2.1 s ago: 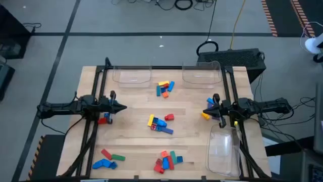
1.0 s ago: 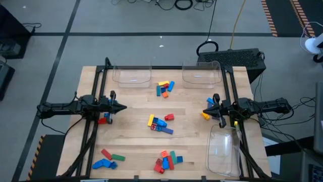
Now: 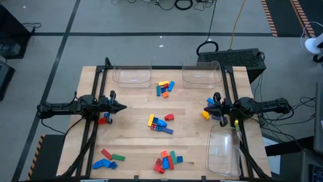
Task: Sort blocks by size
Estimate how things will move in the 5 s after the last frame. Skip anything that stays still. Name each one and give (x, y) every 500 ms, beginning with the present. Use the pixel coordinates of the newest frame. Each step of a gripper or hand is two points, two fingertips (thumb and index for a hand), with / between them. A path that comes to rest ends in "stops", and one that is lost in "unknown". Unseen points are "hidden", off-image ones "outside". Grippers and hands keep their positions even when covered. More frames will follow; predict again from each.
long blue block: (211, 102) hidden hidden hidden (213, 102) (213, 102) (213, 102) (213, 102) (213, 102) (207, 97) (200, 86)
robot's left gripper: (127, 108)/(127, 108) (128, 107)/(128, 107) (130, 100)/(130, 100) (133, 94)/(134, 97) (143, 89)/(144, 92) (142, 74)/(144, 77) (145, 75)/(147, 78) (147, 80)/(148, 83) (150, 86)/(150, 89) (154, 86)/(154, 88) (155, 83)/(156, 85)
robot's right gripper: (204, 110)/(204, 110) (203, 103)/(203, 103) (201, 102)/(201, 102) (198, 98)/(200, 94) (200, 98)/(203, 95) (209, 100)/(213, 97) (208, 101)/(213, 97) (208, 102)/(212, 97) (208, 101)/(210, 100) (200, 95)/(201, 94) (195, 81)/(197, 79)

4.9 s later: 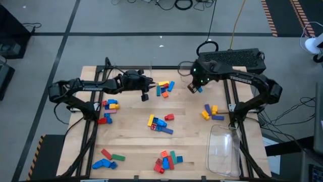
long blue block: (199, 88) (203, 77) (200, 73) (197, 75) (195, 76) stops
long indigo block: (208, 110) (208, 110) (208, 110) (208, 110) (208, 110) (208, 110) (208, 110) (207, 109) (205, 109) (203, 108) (198, 98)
robot's right gripper: (194, 84)/(196, 83) (201, 73)/(203, 72) (197, 69)/(199, 69) (192, 70)/(195, 70) (192, 72)/(198, 70) (203, 77)/(207, 74) (209, 95)/(213, 92) (206, 108)/(212, 104) (203, 109)/(209, 106) (204, 109)/(206, 108) (191, 99)/(193, 98)

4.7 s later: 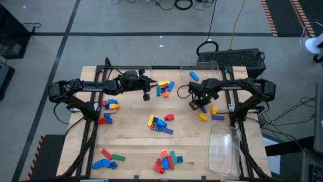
long indigo block: (202, 108) (195, 91) (192, 79) (192, 76) (189, 76) stops
robot's left gripper: (157, 82)/(158, 85) (157, 82)/(158, 85) (157, 82)/(158, 85) (157, 82)/(158, 85) (157, 82)/(158, 85) (157, 82)/(158, 85) (157, 82)/(158, 84) (153, 79)/(153, 82) (144, 79)/(145, 81) (137, 73)/(138, 76) (137, 73)/(139, 76)
robot's right gripper: (199, 107)/(201, 106) (187, 91)/(189, 90) (192, 72)/(194, 72) (191, 74)/(193, 74) (189, 74)/(192, 74) (189, 75)/(193, 74) (181, 70)/(185, 68) (172, 76)/(175, 72) (170, 85)/(170, 81) (171, 87)/(170, 83) (175, 90)/(173, 86)

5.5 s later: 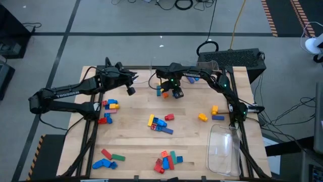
long blue block: (174, 92) (175, 93) (177, 92) (178, 92) (180, 92) (187, 80) (195, 67) (195, 70) (196, 73) stops
robot's right gripper: (177, 93)/(176, 89) (179, 95)/(173, 88) (180, 94)/(176, 90) (178, 98)/(177, 96) (176, 94)/(175, 92) (178, 74)/(179, 72) (190, 66)/(193, 65) (190, 71)/(194, 69) (180, 70)/(184, 67) (163, 76)/(165, 72) (168, 79)/(168, 75)

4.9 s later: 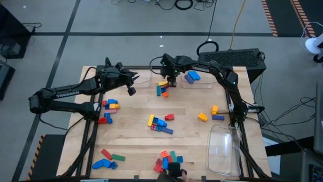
human hand: (179, 178)/(183, 172) (177, 179)/(181, 173) (177, 178)/(179, 172) (176, 178)/(178, 171) (173, 178)/(174, 171) (173, 177)/(174, 171) outside outside outside outside outside
robot's left gripper: (138, 73)/(139, 76) (138, 73)/(140, 75) (138, 73)/(140, 76) (139, 72)/(140, 74) (140, 72)/(142, 75) (142, 73)/(143, 76) (153, 81)/(154, 82) (158, 87)/(158, 87) (156, 93)/(156, 93) (157, 96)/(157, 96) (156, 97)/(156, 98)
robot's right gripper: (168, 79)/(169, 74) (170, 83)/(169, 80) (167, 86)/(165, 82) (170, 85)/(169, 81) (166, 85)/(164, 82) (166, 82)/(165, 79) (173, 78)/(173, 78) (182, 71)/(182, 71) (189, 82)/(189, 82) (186, 87)/(186, 87) (186, 88)/(186, 88)

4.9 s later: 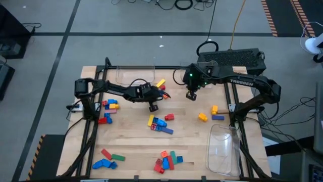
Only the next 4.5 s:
long teal block: hidden hidden (158, 103) (162, 102) (167, 108) (168, 109) stops
robot's left gripper: (156, 97)/(156, 97) (157, 104)/(157, 104) (155, 110)/(155, 111) (155, 104)/(155, 104) (164, 106)/(164, 106) (166, 105)/(166, 105) (169, 106)/(169, 106) (167, 105)/(167, 105) (155, 101)/(155, 101) (152, 96)/(153, 96)
robot's right gripper: (187, 88)/(187, 88) (186, 91)/(186, 91) (182, 93)/(182, 92) (170, 102)/(171, 97) (174, 105)/(172, 99) (171, 108)/(169, 102) (175, 108)/(173, 102) (174, 111)/(171, 105) stops

